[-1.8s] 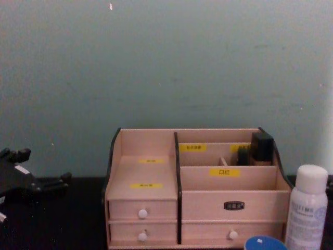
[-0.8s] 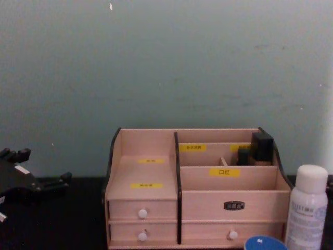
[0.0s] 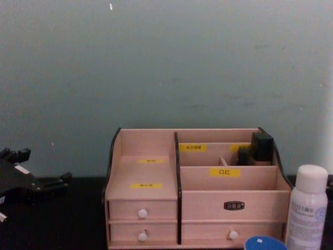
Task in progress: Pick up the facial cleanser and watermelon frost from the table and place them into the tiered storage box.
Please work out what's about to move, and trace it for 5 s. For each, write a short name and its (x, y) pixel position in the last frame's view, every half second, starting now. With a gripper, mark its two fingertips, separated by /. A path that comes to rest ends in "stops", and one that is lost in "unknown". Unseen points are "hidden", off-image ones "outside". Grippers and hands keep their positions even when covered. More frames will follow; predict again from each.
robot's right gripper: (325, 180)/outside (325, 180)/outside (325, 180)/outside (325, 180)/outside (332, 193)/outside outside (315, 219)/outside (292, 214)/(328, 195) (285, 209)/(321, 194) (286, 209)/(320, 194) (292, 206)/(313, 197)

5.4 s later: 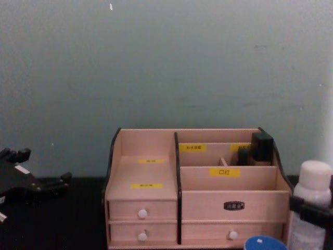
white spray bottle: (311, 207) (310, 162) (285, 127) (245, 98) (229, 101) (219, 113) (213, 116) (210, 124) (209, 135) (209, 144) (207, 147)
robot's right gripper: (295, 201)/(317, 193) (304, 148)/(325, 141) (274, 100)/(294, 95) (231, 81)/(250, 76) (211, 91)/(230, 86) (207, 101)/(225, 97) (202, 104)/(219, 100) (198, 110)/(215, 106) (198, 125)/(215, 120) (197, 134)/(214, 130) (197, 136)/(215, 131)

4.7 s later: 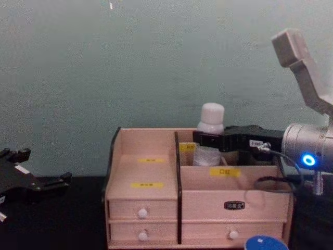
white spray bottle: (209, 147) (206, 147) (203, 147) stops
robot's right gripper: (197, 136)/(214, 131) (194, 137)/(217, 130) (192, 138)/(221, 129) (200, 137)/(229, 127) (223, 164)/(252, 149) (250, 219)/(278, 197) outside/(289, 230) outside/(284, 237) outside/(277, 237) outside/(278, 240) outside/(276, 241)

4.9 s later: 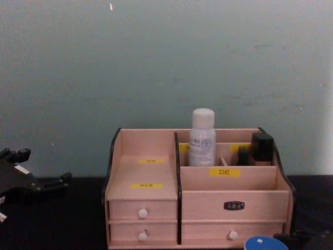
frosted jar with blue lid: (265, 248) (263, 246) (261, 245) (247, 200) (213, 165) (178, 143) (154, 144) (146, 153) (145, 159) (145, 161) (145, 164)
robot's right gripper: outside/(277, 240) outside/(273, 244) outside/(272, 233) (243, 196)/(261, 177) (211, 152)/(230, 137) (170, 135)/(190, 121) (145, 133)/(165, 122) (137, 146)/(157, 136) (137, 153)/(156, 142) (137, 153)/(156, 142) (133, 155)/(161, 139)

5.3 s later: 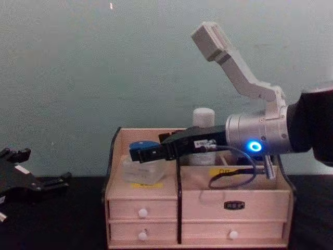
robot's right gripper: (133, 155)/(161, 139) (142, 106)/(172, 95) (221, 85)/(255, 77) (304, 120)/outside (317, 174)/outside (314, 190)/outside stops

